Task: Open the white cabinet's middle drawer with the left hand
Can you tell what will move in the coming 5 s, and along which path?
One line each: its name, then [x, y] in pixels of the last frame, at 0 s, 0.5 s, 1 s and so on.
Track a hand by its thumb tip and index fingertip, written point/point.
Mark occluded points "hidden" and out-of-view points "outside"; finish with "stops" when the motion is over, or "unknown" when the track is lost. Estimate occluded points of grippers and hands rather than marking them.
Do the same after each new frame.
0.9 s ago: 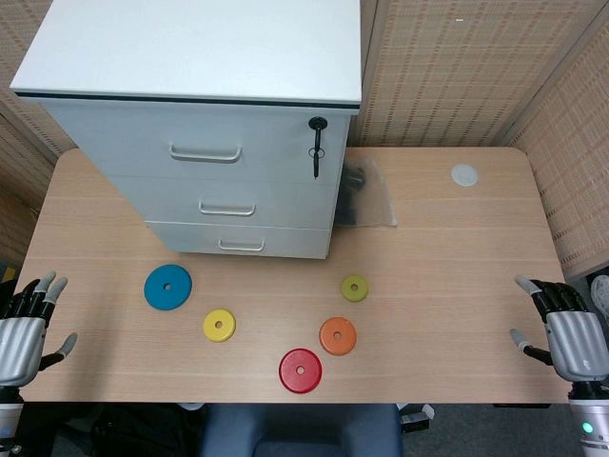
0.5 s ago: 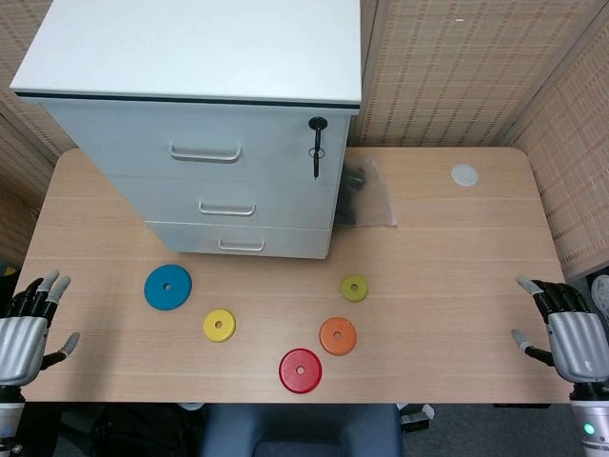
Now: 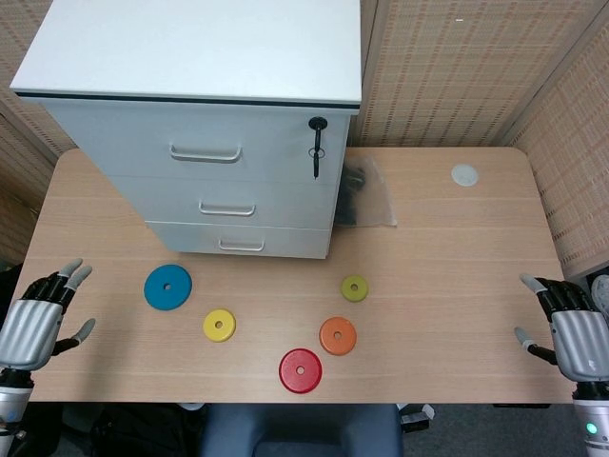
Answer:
white cabinet drawer with handle: [228, 203] [228, 203] [228, 203] [228, 203] [228, 203] [228, 203] [226, 209] [224, 218] [222, 226] [220, 235] [218, 241]
left robot hand: [93, 321]/[90, 268] [136, 293]/[152, 254] [170, 267]/[197, 236] [185, 246]/[212, 214] [191, 235]/[220, 205] [195, 233]/[223, 208] [199, 242]/[227, 220] [199, 259]/[227, 237] [197, 277]/[228, 256] [194, 295]/[226, 274] [191, 308]/[223, 286]

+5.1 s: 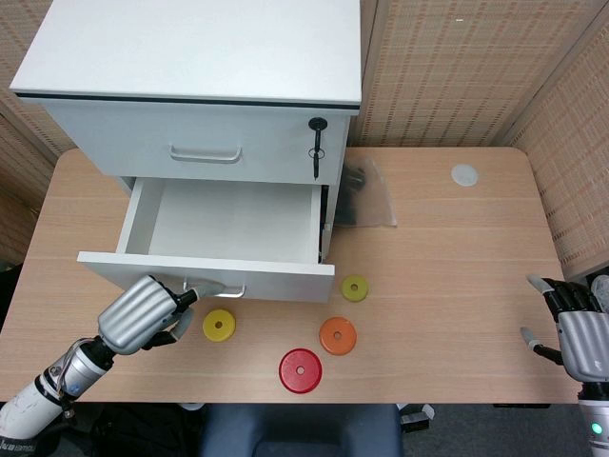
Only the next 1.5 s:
left robot hand: [190, 310]/[223, 288] [186, 322]/[219, 299] [166, 323]/[197, 304] [149, 327]/[177, 312]

